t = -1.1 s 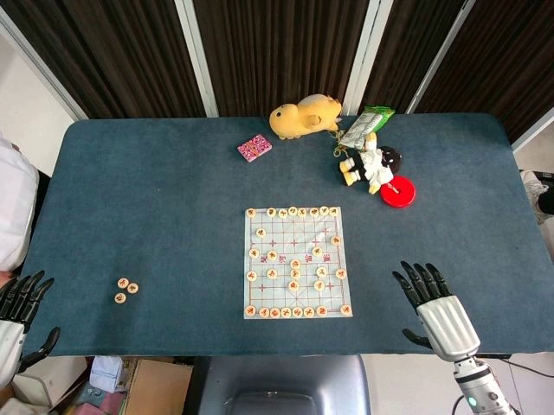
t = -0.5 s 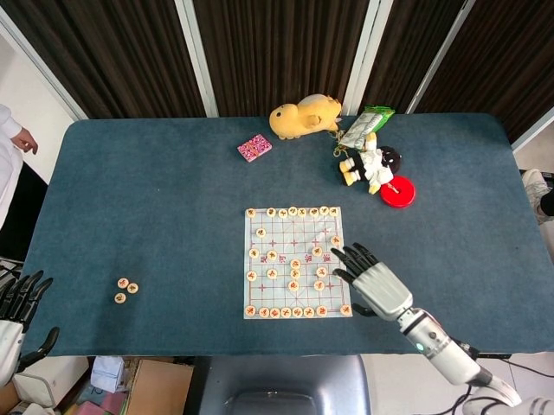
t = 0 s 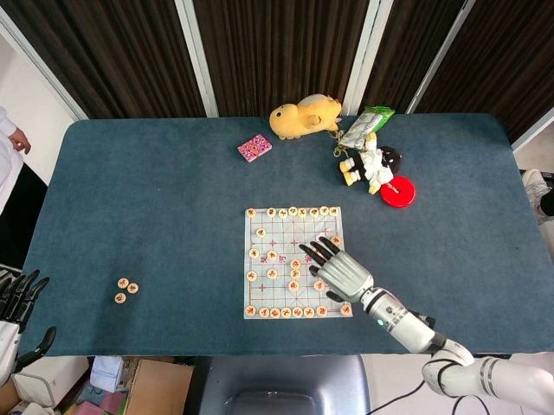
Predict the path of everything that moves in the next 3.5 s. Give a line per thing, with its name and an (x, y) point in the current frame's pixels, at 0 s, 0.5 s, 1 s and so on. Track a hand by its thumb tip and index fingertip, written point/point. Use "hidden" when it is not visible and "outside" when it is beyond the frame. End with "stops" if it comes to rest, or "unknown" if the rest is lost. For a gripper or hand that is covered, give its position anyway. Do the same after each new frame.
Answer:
round wooden Chinese chess piece: (319, 285) (319, 285) (319, 286) (315, 283) (305, 274) (295, 272) stops
right robot hand: (327, 293)/(311, 270) (324, 292)/(310, 275) (322, 292)/(310, 276) (318, 289)/(307, 273) (307, 281)/(296, 265) (297, 278)/(287, 262) (299, 277)/(285, 256) (362, 291)/(354, 248)

